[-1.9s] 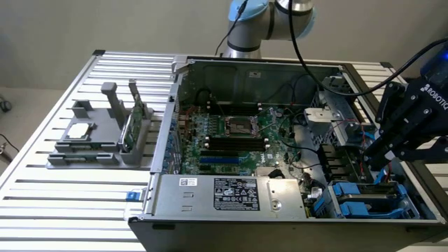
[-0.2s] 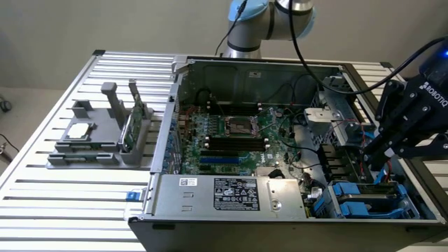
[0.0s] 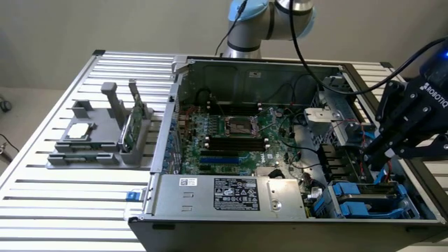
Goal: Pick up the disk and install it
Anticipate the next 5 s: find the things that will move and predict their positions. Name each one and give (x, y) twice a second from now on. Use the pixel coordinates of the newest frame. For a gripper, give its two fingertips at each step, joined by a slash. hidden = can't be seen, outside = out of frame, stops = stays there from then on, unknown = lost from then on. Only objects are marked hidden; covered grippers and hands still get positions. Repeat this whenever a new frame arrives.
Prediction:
black Robotiq gripper: (366, 159)/(370, 164) (366, 161)/(370, 166) (366, 163)/(370, 168) (366, 165)/(370, 169) (365, 166)/(369, 171) (363, 167)/(367, 172) (363, 170)/(367, 175) (363, 173)/(367, 178) (363, 176)/(367, 181) (363, 179)/(367, 184) (363, 181)/(367, 186)

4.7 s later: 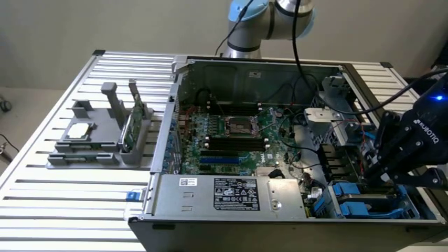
black Robotiq gripper: (363, 181)/(367, 185) (363, 181)/(367, 186) (363, 182)/(367, 187) (363, 183)/(367, 188) (363, 184)/(367, 189) (362, 184)/(366, 189) (363, 184)/(367, 189) (366, 182)/(370, 187) (372, 176)/(376, 181) (366, 177)/(370, 182) (360, 176)/(364, 181)

